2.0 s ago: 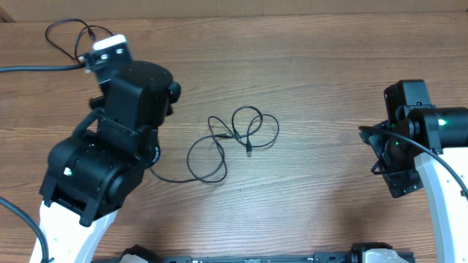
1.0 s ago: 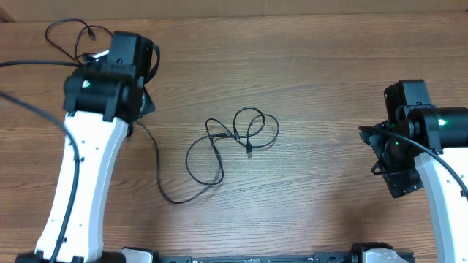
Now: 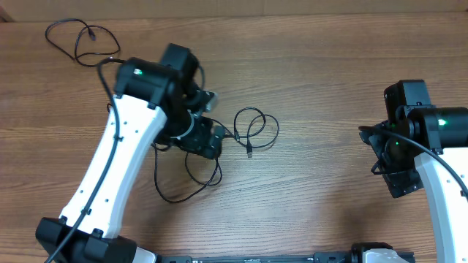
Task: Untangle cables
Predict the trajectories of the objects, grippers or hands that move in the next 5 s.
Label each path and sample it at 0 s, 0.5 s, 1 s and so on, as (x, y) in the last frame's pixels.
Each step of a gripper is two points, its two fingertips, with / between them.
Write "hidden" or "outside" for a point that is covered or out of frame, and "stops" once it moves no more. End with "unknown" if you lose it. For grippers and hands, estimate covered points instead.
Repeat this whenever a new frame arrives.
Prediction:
long black cable: (184, 150) (184, 150) (184, 150) (184, 150) (185, 145) (193, 126) (209, 102) (206, 84) (186, 99) (200, 99) (179, 84)
short black cable: (229, 147) (229, 147) (229, 147) (229, 147) (230, 148) (233, 152) (229, 153) (221, 152) (206, 143) (208, 141) (208, 148)
robot's left gripper: (185, 146)/(220, 155) (198, 162)/(230, 172) (202, 174)/(225, 181) (204, 176)/(223, 182) (215, 168)/(216, 168) (229, 123)/(229, 123) (228, 57)/(228, 58) (174, 16)/(174, 16) (169, 36)/(169, 36) (182, 12)/(183, 12) (135, 14)/(135, 14)

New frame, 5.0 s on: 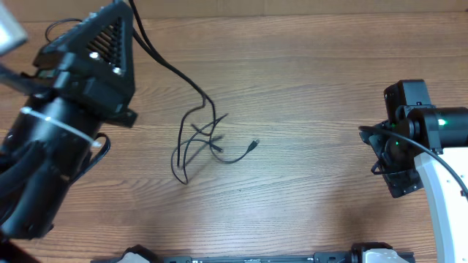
long black cable: (179, 84) (184, 113) (234, 101) (235, 91) (235, 81) (203, 80) (181, 81) (230, 88) (223, 107) (172, 106) (153, 85)
short black cable: (208, 148) (210, 141) (213, 151) (216, 147) (219, 143) (215, 140) (215, 138) (231, 146) (235, 146) stops
robot's left gripper: (135, 14)/(135, 14) (164, 22)/(164, 22) (220, 55)/(220, 55) (239, 37)/(239, 37) outside outside outside (225, 11)/(226, 11) (190, 37)/(190, 37) outside outside

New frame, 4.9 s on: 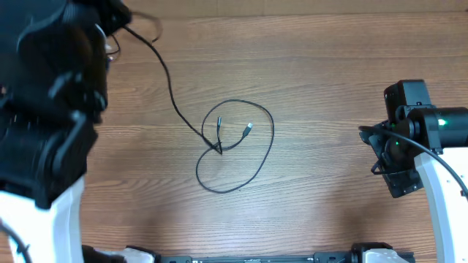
long black cable: (172, 84) (78, 91) (66, 99) (62, 113) (65, 145) (66, 157) (66, 157) (67, 160) (72, 165) (74, 166) (78, 162)
robot's left gripper: outside outside outside (8, 67)/(8, 67) (44, 100)/(44, 99) (28, 121)/(48, 97) (44, 122)/(63, 100) (67, 116)/(67, 116) (100, 122)/(100, 122) (84, 137)/(111, 113) (25, 120)/(50, 82)

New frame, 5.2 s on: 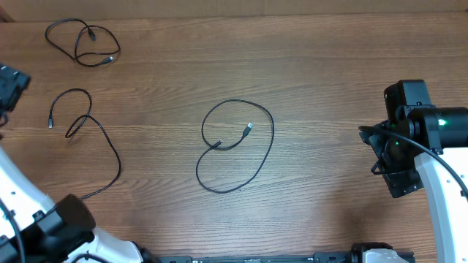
long black cable: (79, 161) (79, 161) (79, 161) (79, 161) (79, 161) (79, 161) (79, 160) (80, 156) (81, 148) (77, 138) (74, 130)
robot's left gripper: (2, 136)/(23, 92) (25, 204)/(31, 163) (38, 212)/(41, 171) (56, 221)/(53, 180) (56, 220)/(53, 181) (63, 223)/(62, 187) (63, 226)/(62, 193) (62, 207)/(62, 207) (30, 182)/(30, 182) (27, 126)/(28, 126) (30, 98)/(30, 98)

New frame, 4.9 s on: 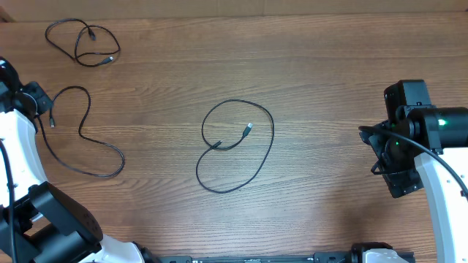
long black cable: (73, 134) (79, 117) (83, 112) (82, 113) (82, 113) (82, 113) (82, 113) (88, 112) (90, 106) stops
robot's left gripper: (31, 103)/(31, 103) (35, 89)/(35, 89) (43, 94)/(44, 92) (47, 109)/(56, 95) (56, 141)/(67, 127) (93, 151)/(108, 134) (105, 158)/(114, 145) (112, 148)/(112, 147) (119, 134)/(119, 134) (119, 136)/(122, 104) (109, 114)/(124, 85)

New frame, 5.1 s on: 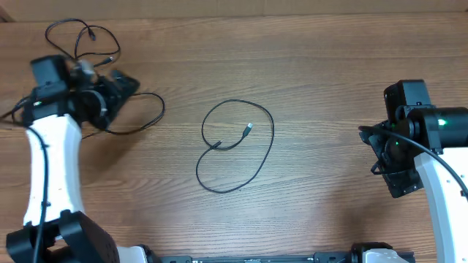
short black cable: (235, 146) (235, 146) (235, 146) (235, 146) (235, 146) (235, 146) (232, 146) (230, 137) (215, 119) (172, 95) (54, 136)
robot's left gripper: (119, 109)/(139, 84) (188, 122)/(219, 122) (201, 132)/(221, 150) (206, 133)/(216, 158) (209, 137)/(212, 159) (209, 141)/(211, 157) (210, 148)/(210, 148) (215, 131)/(215, 131) (211, 102)/(211, 102) (150, 75)/(151, 74) (15, 127)/(15, 126)

